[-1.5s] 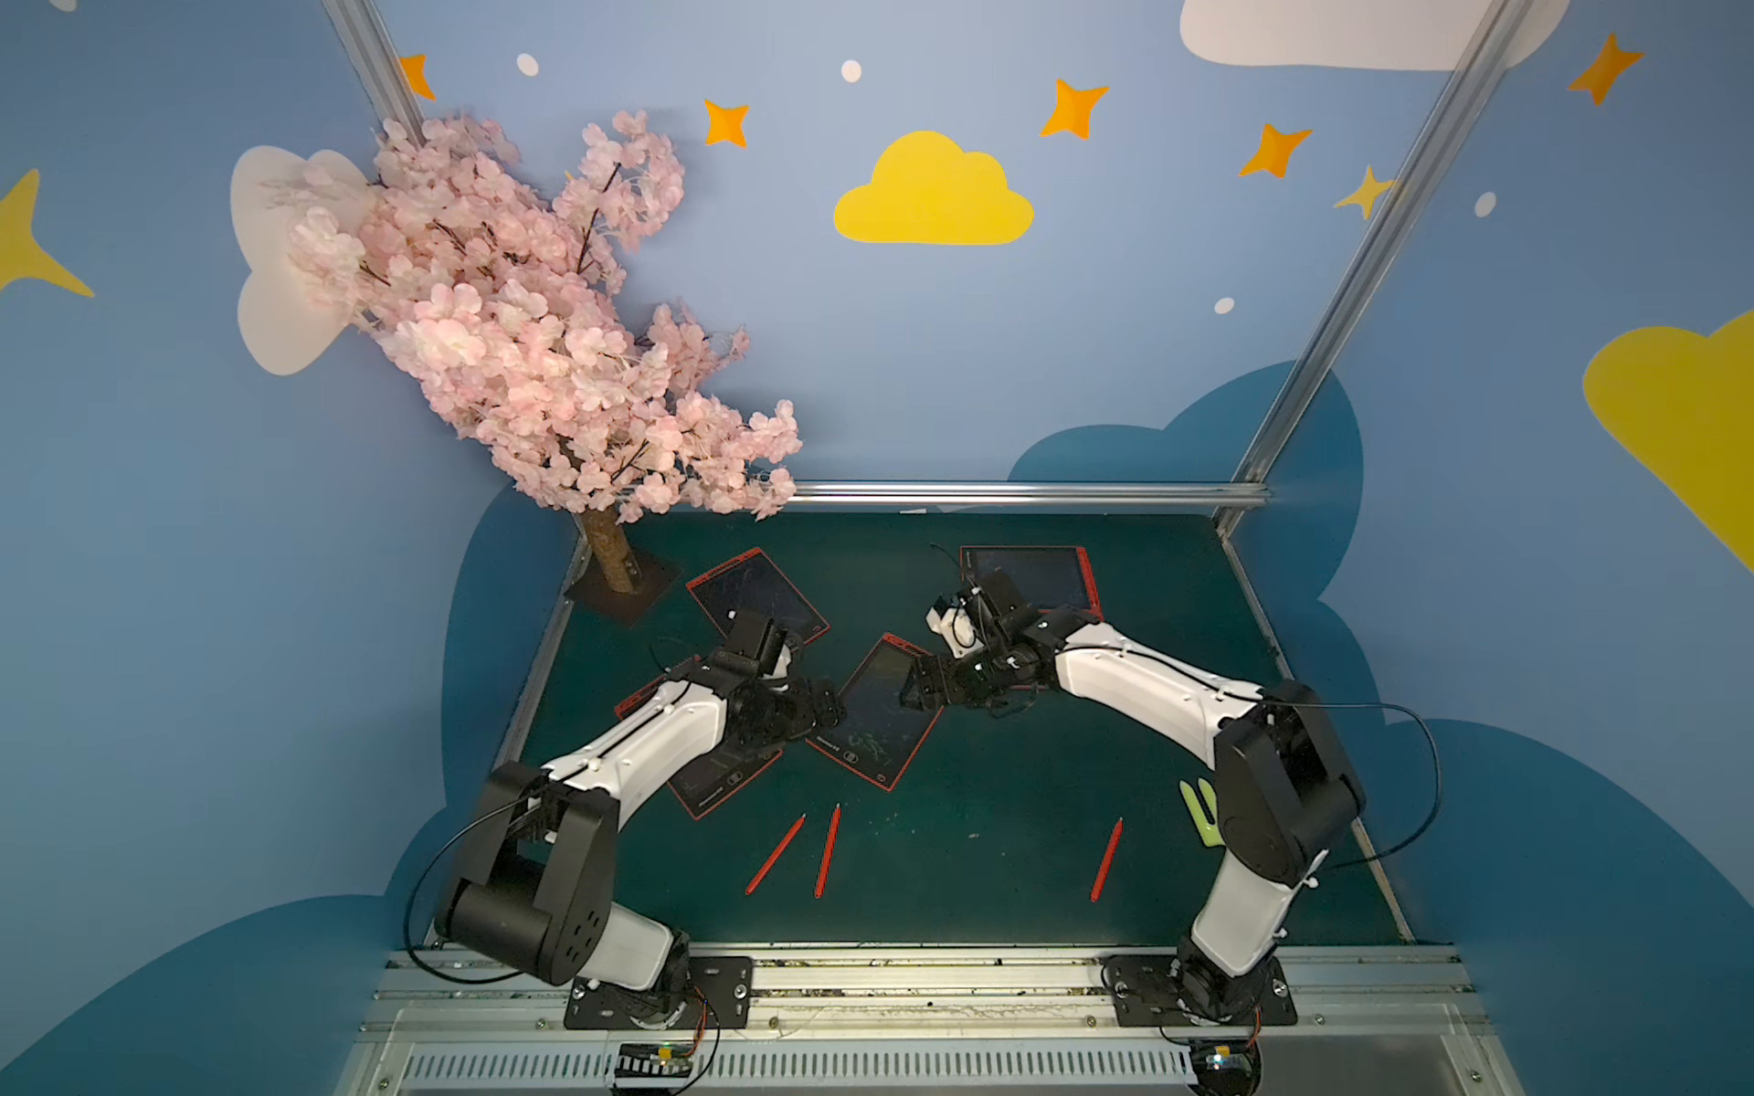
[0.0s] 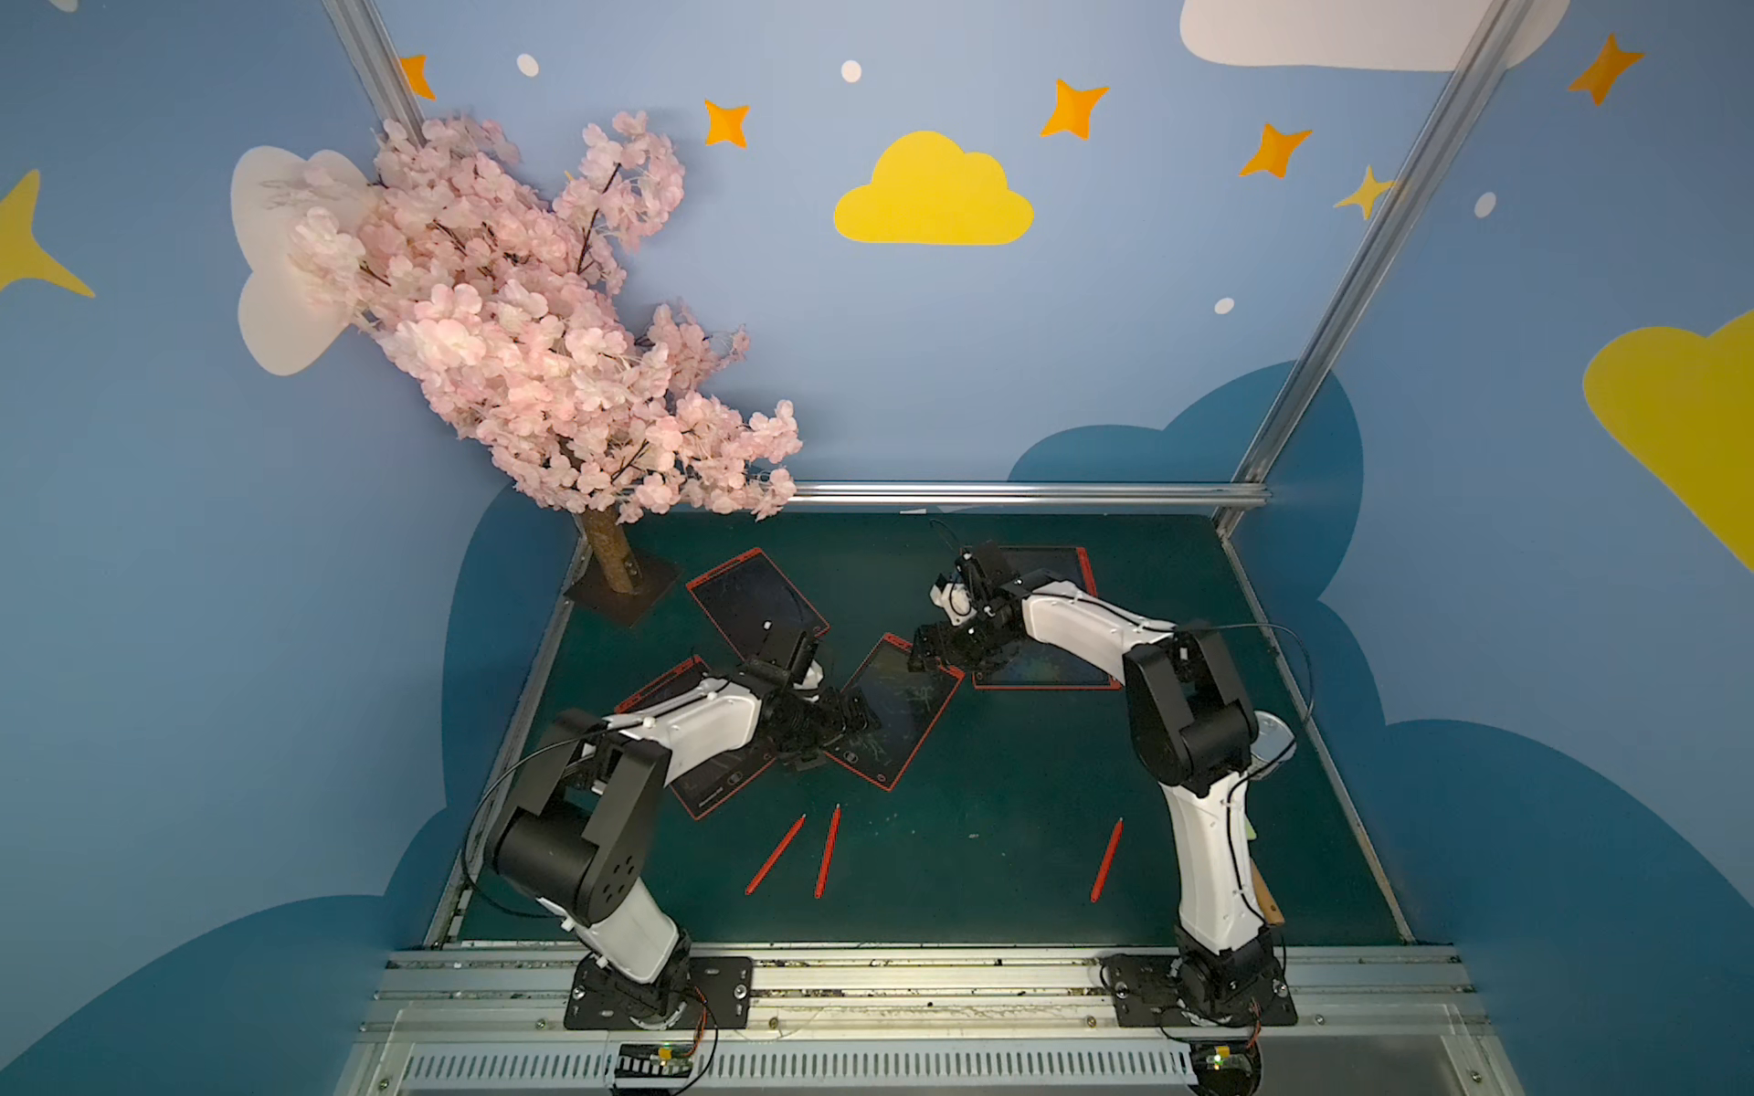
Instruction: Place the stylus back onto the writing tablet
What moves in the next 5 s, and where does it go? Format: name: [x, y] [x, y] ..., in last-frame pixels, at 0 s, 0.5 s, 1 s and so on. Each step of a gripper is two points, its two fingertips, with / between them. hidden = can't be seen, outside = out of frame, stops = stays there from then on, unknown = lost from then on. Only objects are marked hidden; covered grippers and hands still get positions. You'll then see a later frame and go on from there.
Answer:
red stylus: [1107, 860] [1107, 860] [1107, 860] [1107, 860] [1107, 860] [1106, 860] [1106, 861] [1110, 863] [1103, 861] [1096, 856] [1073, 821]
left gripper: [869, 726]/[866, 712] [862, 709]/[857, 695] [858, 697]/[852, 683] [910, 718]/[907, 693] [957, 742]/[958, 711] [971, 756]/[974, 729] [973, 759]/[976, 734] stops
right gripper: [913, 666]/[910, 652] [923, 712]/[920, 697] [960, 742]/[957, 725] [1043, 799]/[1054, 787] [1095, 848]/[1116, 841] [1095, 859]/[1117, 855] [1096, 861]/[1115, 861] [1104, 860]/[1115, 860] [1098, 858]/[1109, 858] [1090, 854]/[1101, 854] [1070, 822]/[1075, 816]

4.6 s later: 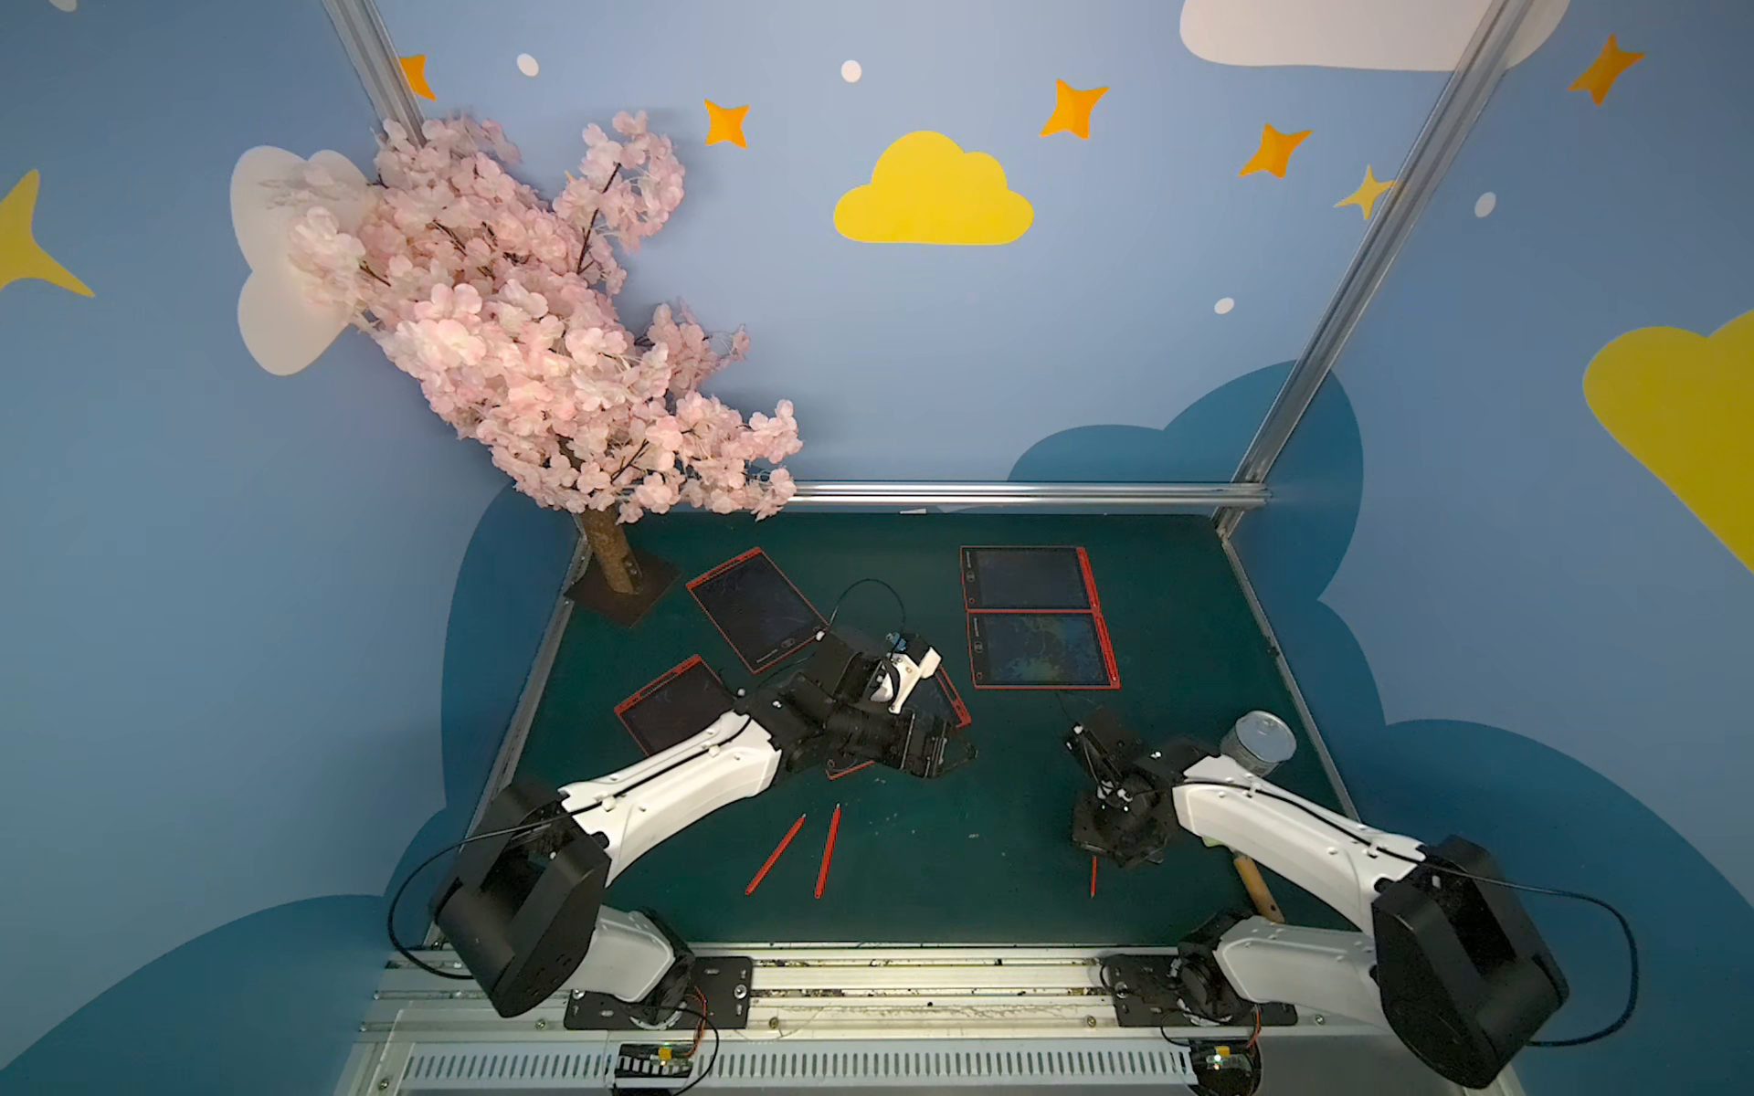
red stylus: [1093, 855] [1066, 808] [1031, 760] [1009, 753] [994, 758] [992, 764] [988, 751] [983, 736] stops
left gripper: [973, 762]/[976, 737] [976, 764]/[978, 745] [993, 739]/[992, 728] [999, 725]/[997, 717] [997, 722]/[995, 714] [997, 717]/[995, 709] [995, 707]/[992, 699] [985, 691]/[982, 683] [981, 684]/[978, 676] [980, 682]/[977, 674] [966, 685]/[963, 673]
right gripper: [1088, 852]/[1099, 852] [1063, 811]/[1066, 803] [1029, 762]/[1029, 754] [1006, 756]/[1006, 747] [992, 760]/[992, 752] [989, 764]/[989, 756] stops

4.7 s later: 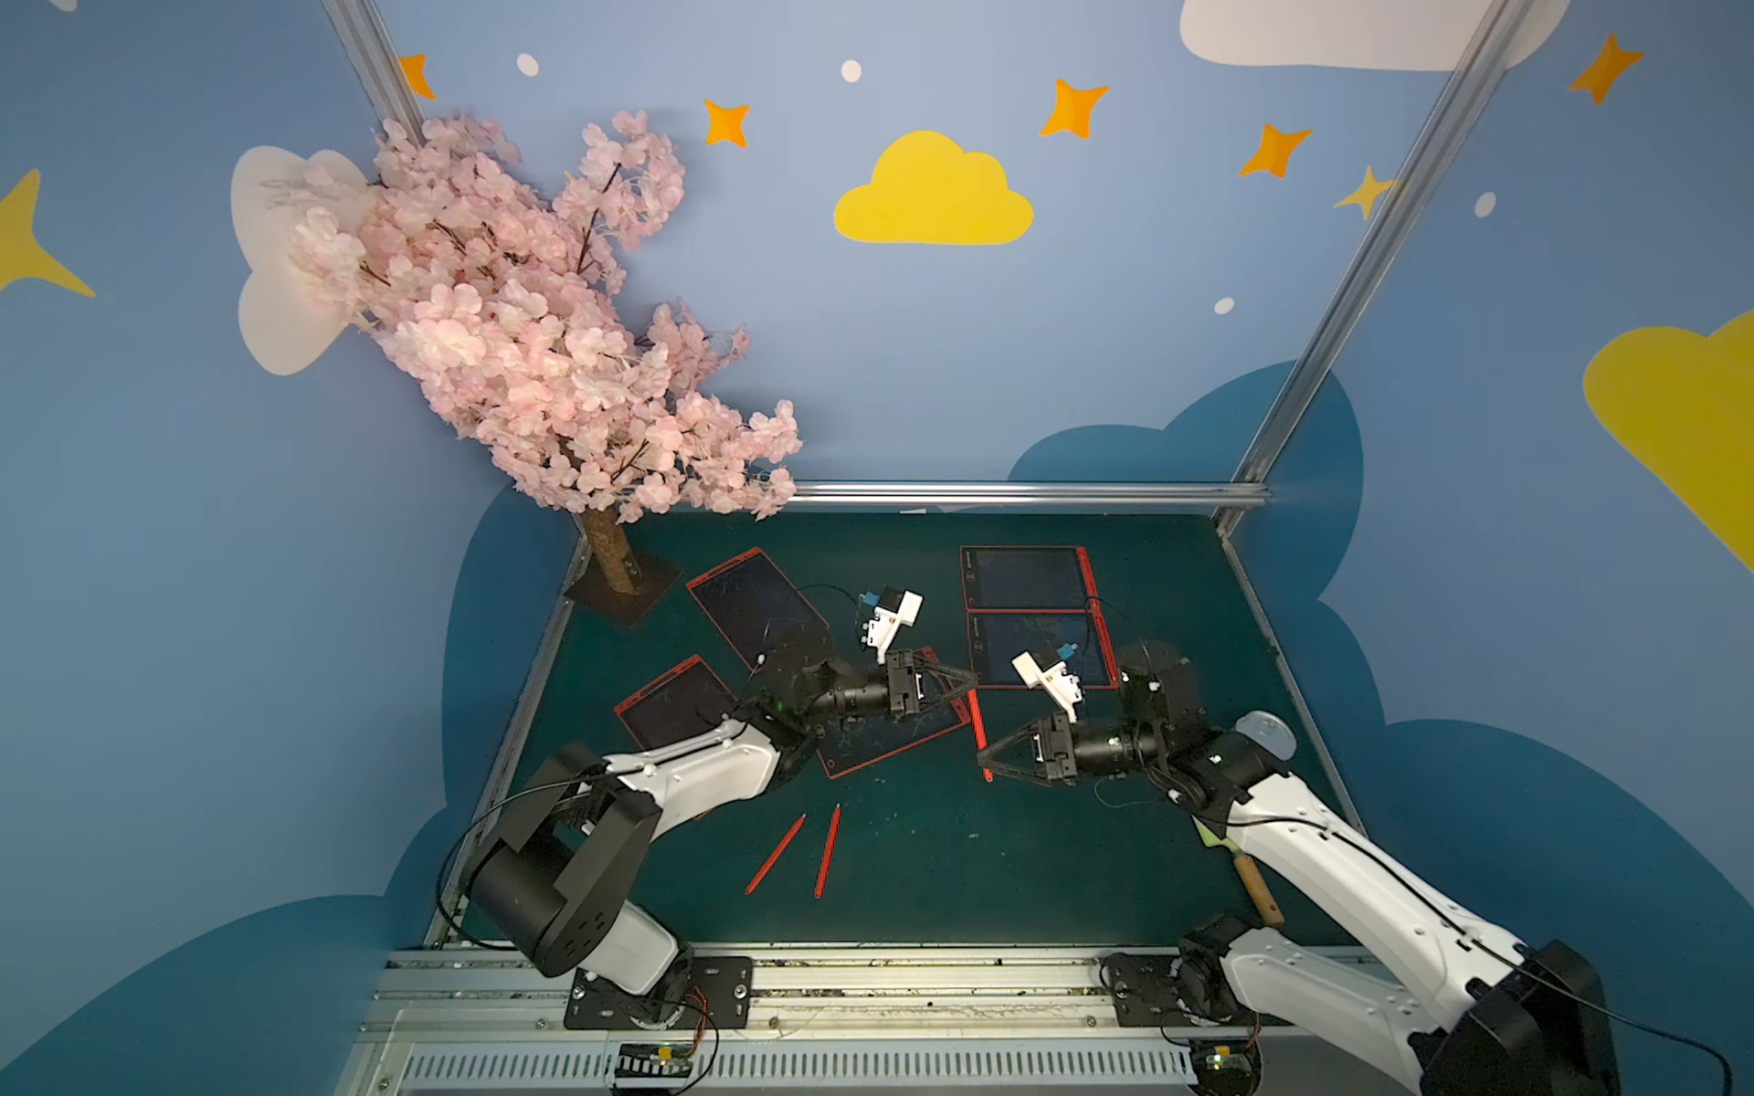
red stylus: [978, 729] [975, 731] [974, 732] [975, 732] [970, 732] [965, 734] [965, 736] [965, 734] [962, 736] [962, 737] [939, 737]
left gripper: [978, 682]/[976, 674] [960, 686]/[957, 672] [952, 702]/[949, 684] [963, 719]/[960, 702] [971, 712]/[968, 701] [968, 715]/[965, 706] [968, 717]/[965, 709] [968, 715]/[965, 707] [963, 717]/[960, 709] [962, 718]/[959, 710] [940, 719]/[937, 711]

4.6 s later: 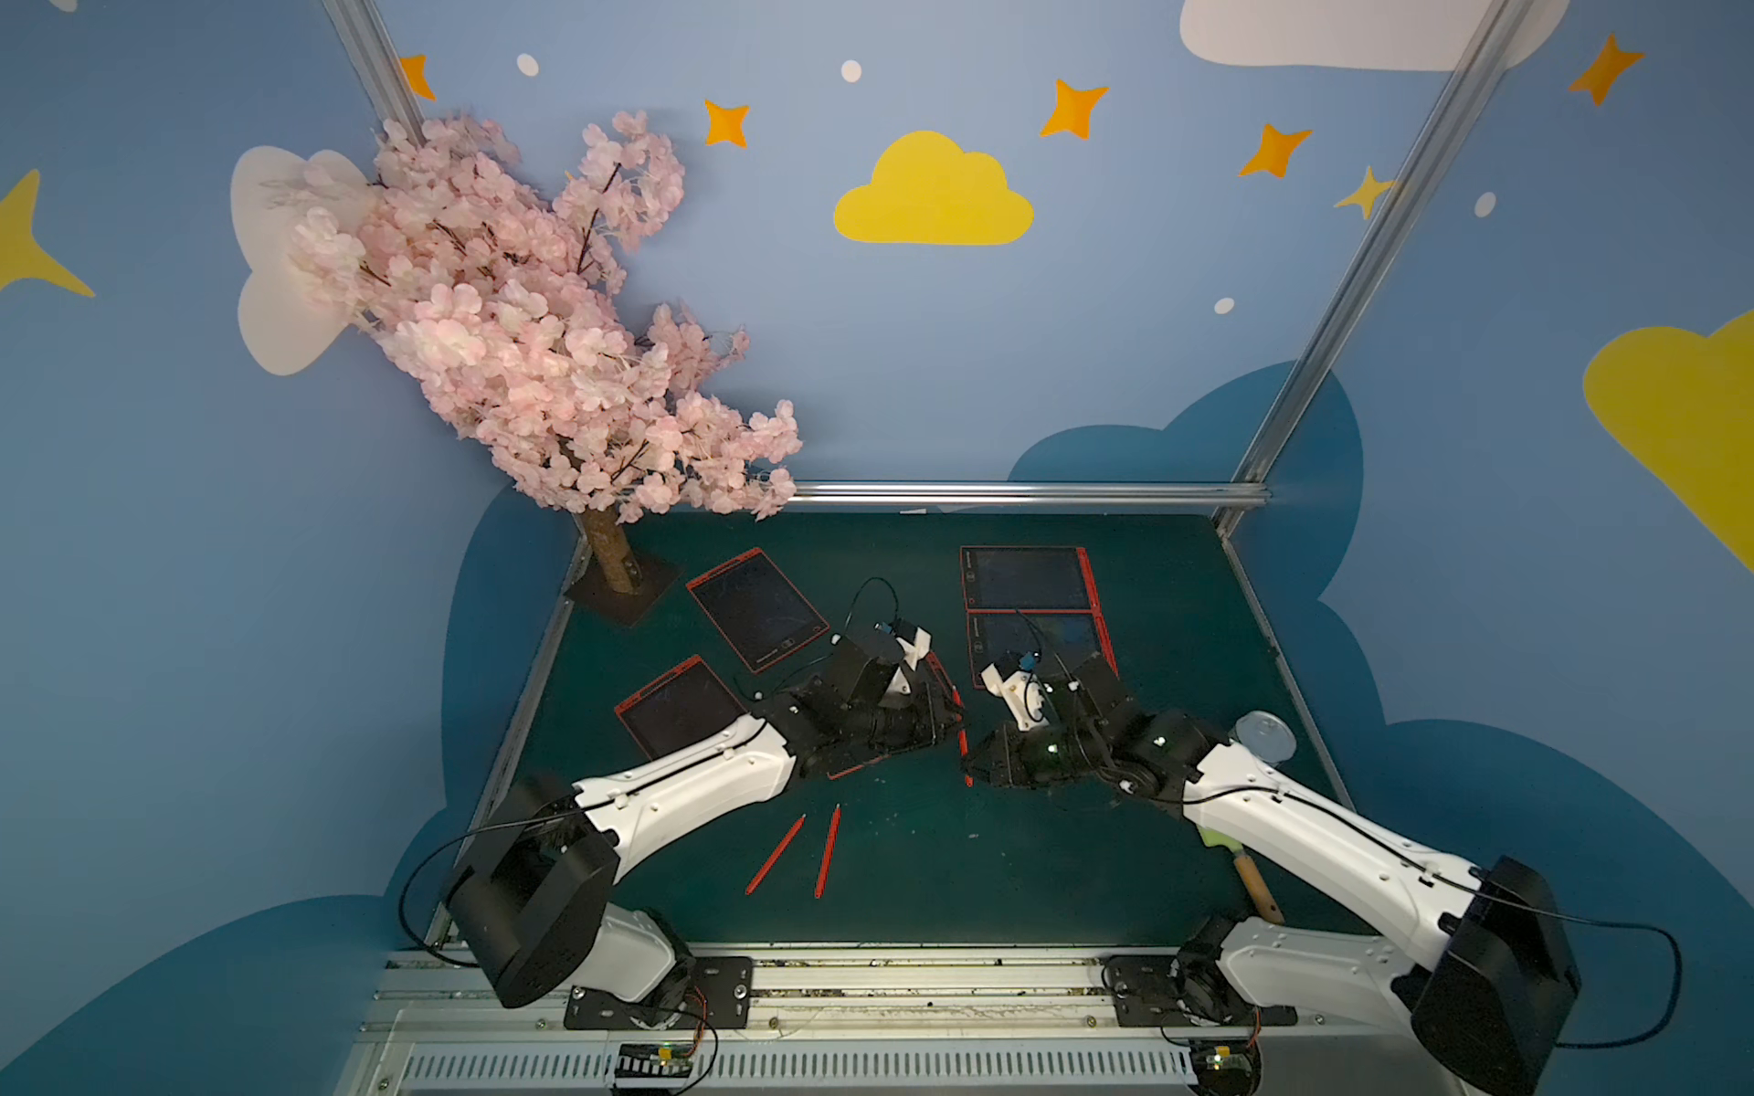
red-framed writing tablet: [885, 710] [885, 710] [885, 710] [885, 710] [885, 710] [885, 710] [885, 710] [883, 715] [877, 729] [883, 739] [889, 749]
red stylus: [962, 737] [934, 737] [905, 737] [877, 737] [879, 740] [882, 741] [885, 740] [885, 741] [885, 745] [888, 753] [890, 760]
left gripper: [962, 718]/[959, 710] [935, 720]/[932, 711] [907, 722]/[904, 713] [880, 723]/[877, 715] [881, 729]/[879, 720] [885, 730]/[882, 722] [888, 729]/[885, 721] [888, 730]/[885, 722] [888, 734]/[885, 726] [890, 741]/[889, 732] [893, 747]/[893, 739]
right gripper: [965, 775]/[968, 745] [970, 753]/[971, 727] [976, 732]/[975, 709] [981, 710]/[978, 690] [974, 701]/[968, 684] [969, 699]/[961, 683] [966, 706]/[958, 690] [962, 718]/[954, 702] [956, 740]/[948, 723] [966, 751]/[961, 727] [976, 762]/[973, 731]

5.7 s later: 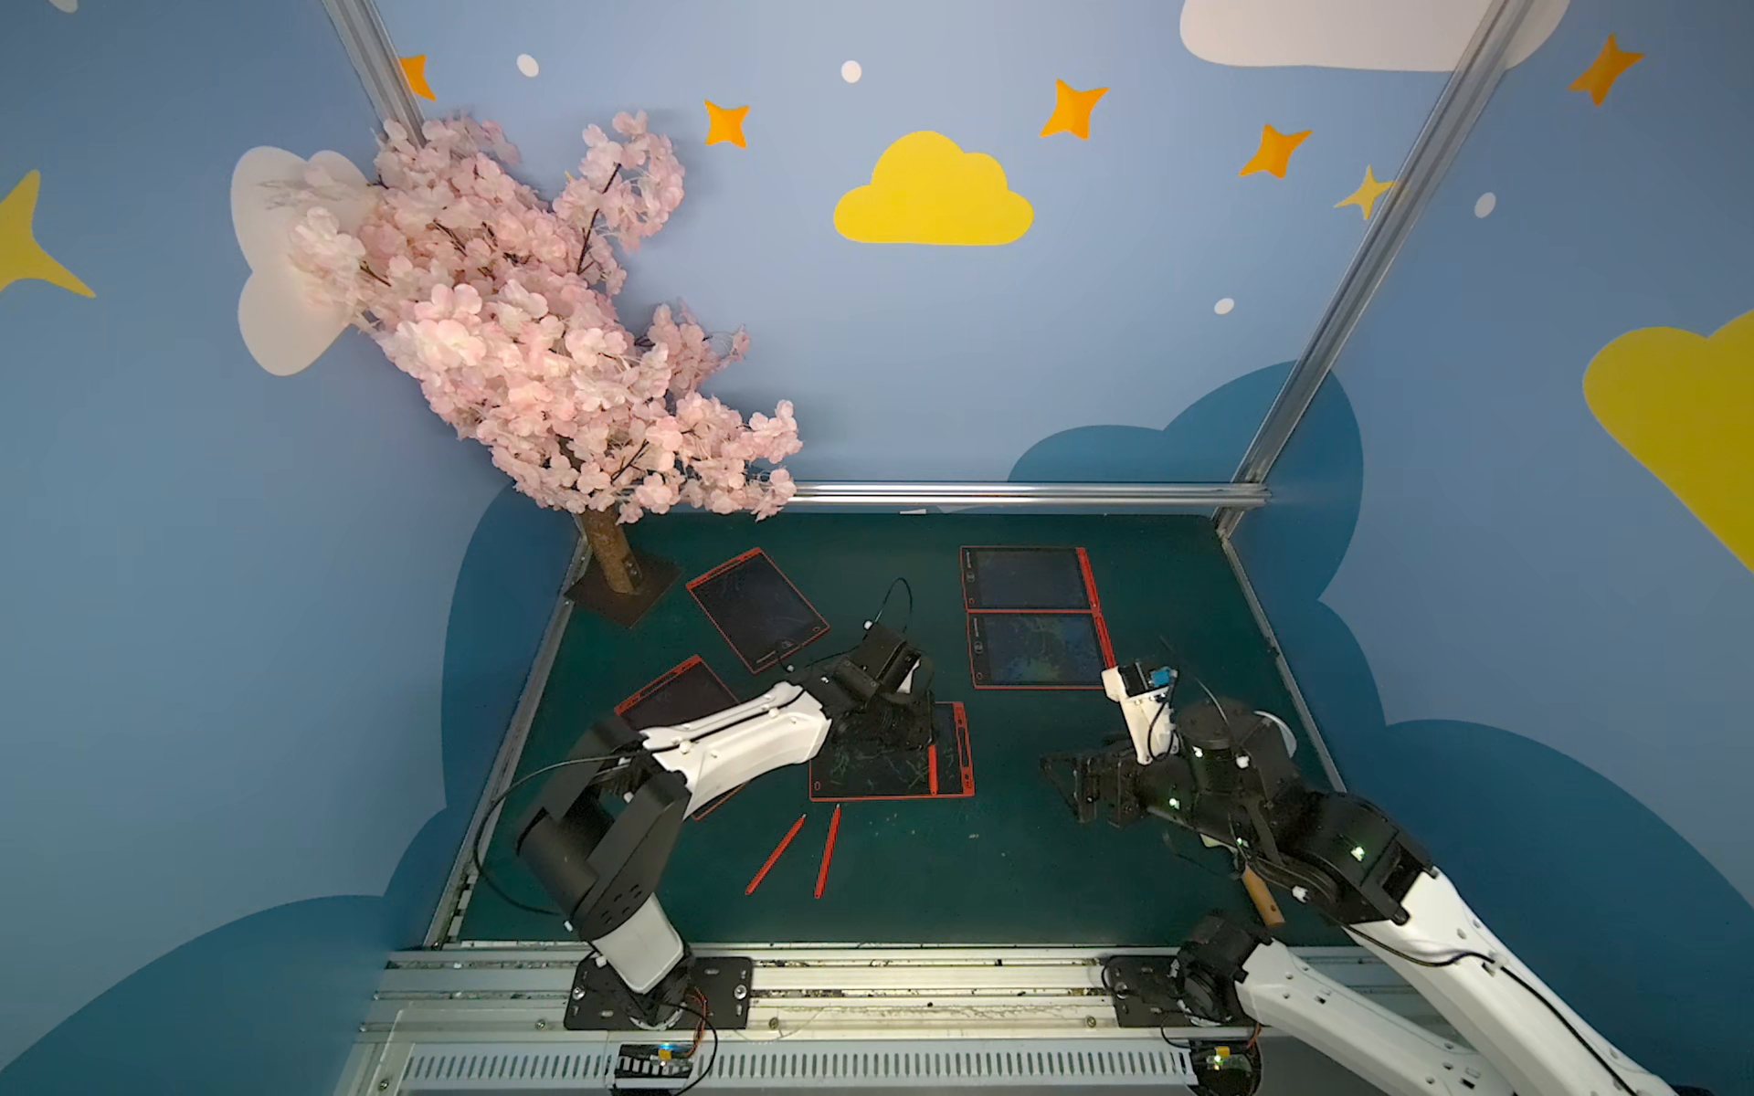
left gripper: [935, 737]/[932, 729] [956, 729]/[951, 723] stops

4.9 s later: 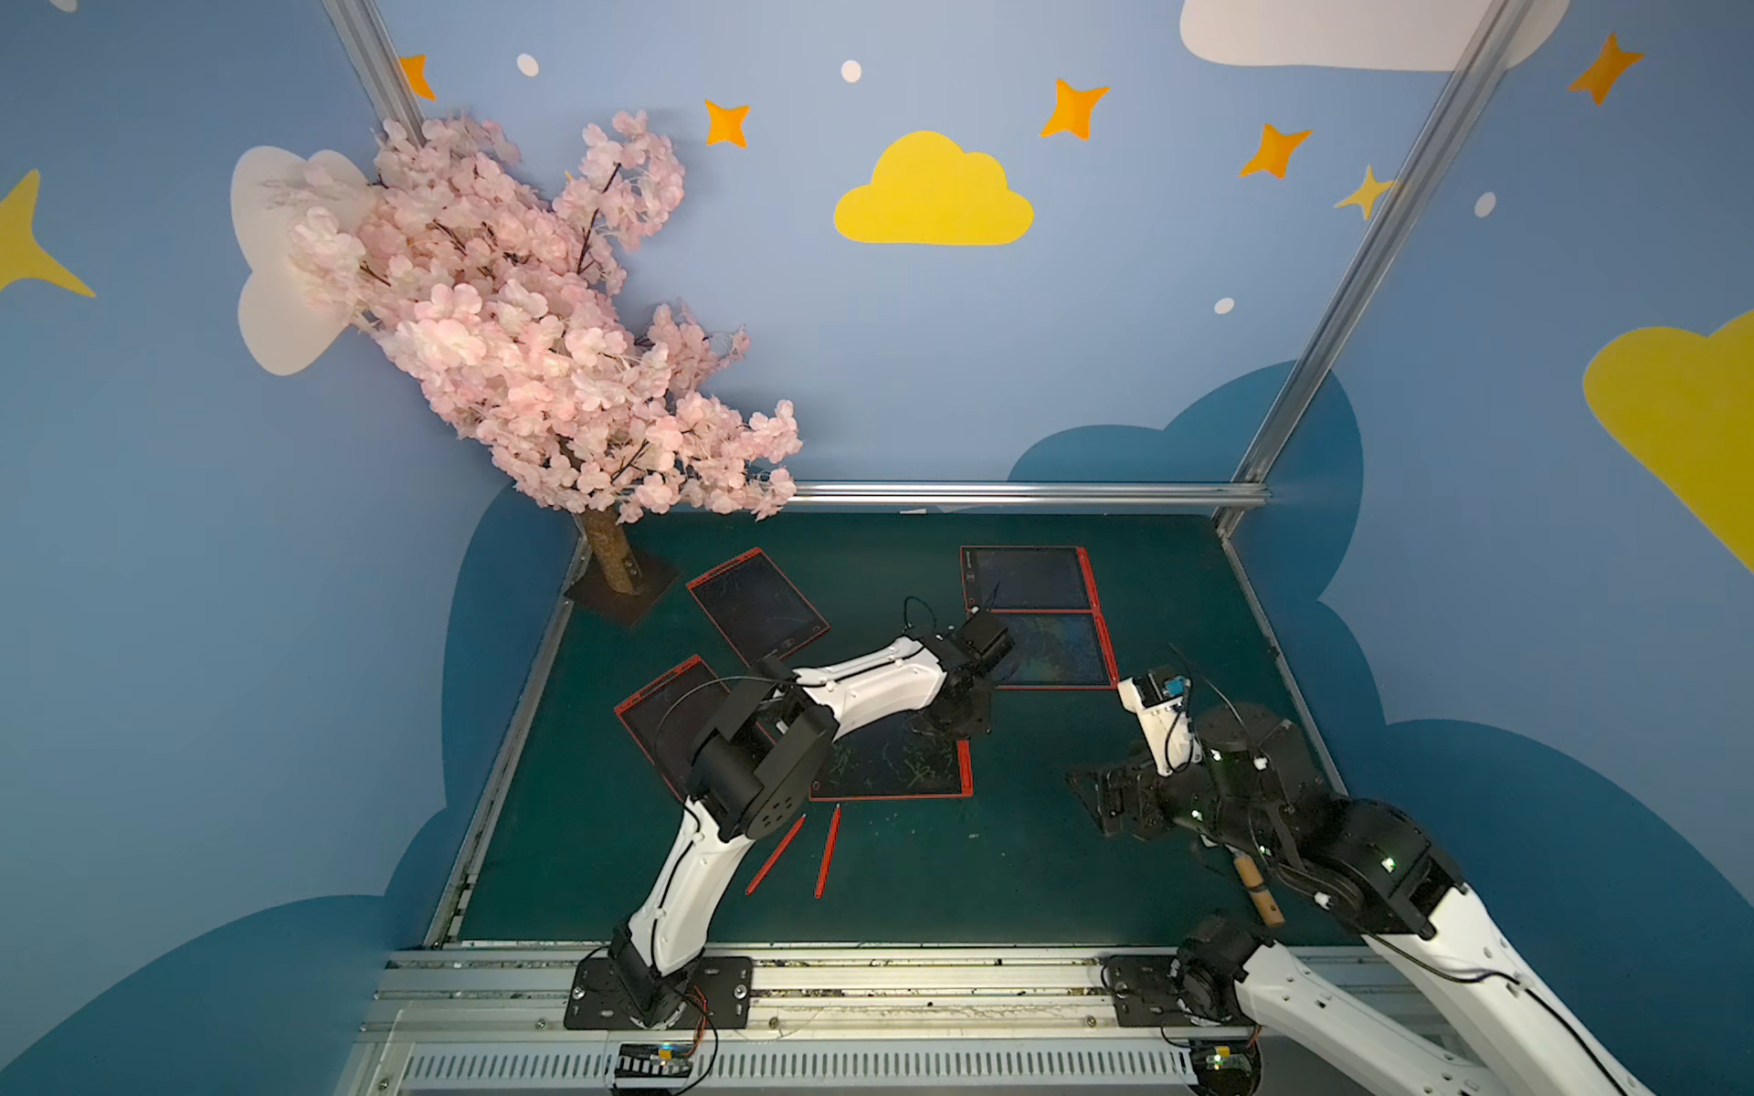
red-framed writing tablet: [891, 751] [891, 751] [891, 751] [891, 751] [893, 750] [915, 748] [966, 746] [1008, 744] [1037, 739] [1055, 732] [1058, 729]
red stylus: [962, 748] [962, 748] [962, 748] [962, 748] [965, 747] [986, 745] [1035, 741] [1077, 738] [1106, 734] [1124, 726] [1126, 723]
left gripper: [970, 732]/[956, 729] [956, 729]/[943, 723] [902, 719]/[892, 710] [870, 726]/[866, 712] [869, 734]/[867, 721] [892, 735]/[890, 721] [942, 738]/[939, 725] [983, 737]/[981, 723] [1012, 728]/[1010, 714] [1030, 718]/[1025, 704] [1033, 715]/[1028, 701]
right gripper: [1074, 806]/[1066, 775] [1072, 797]/[1063, 767] [1053, 796]/[1047, 766] [1044, 789]/[1038, 762] [1042, 789]/[1036, 762] [1040, 792]/[1035, 764] [1031, 806]/[1030, 778] [1033, 803]/[1033, 779] [1041, 779]/[1043, 759] [1050, 748]/[1052, 729] [1050, 745]/[1052, 726]

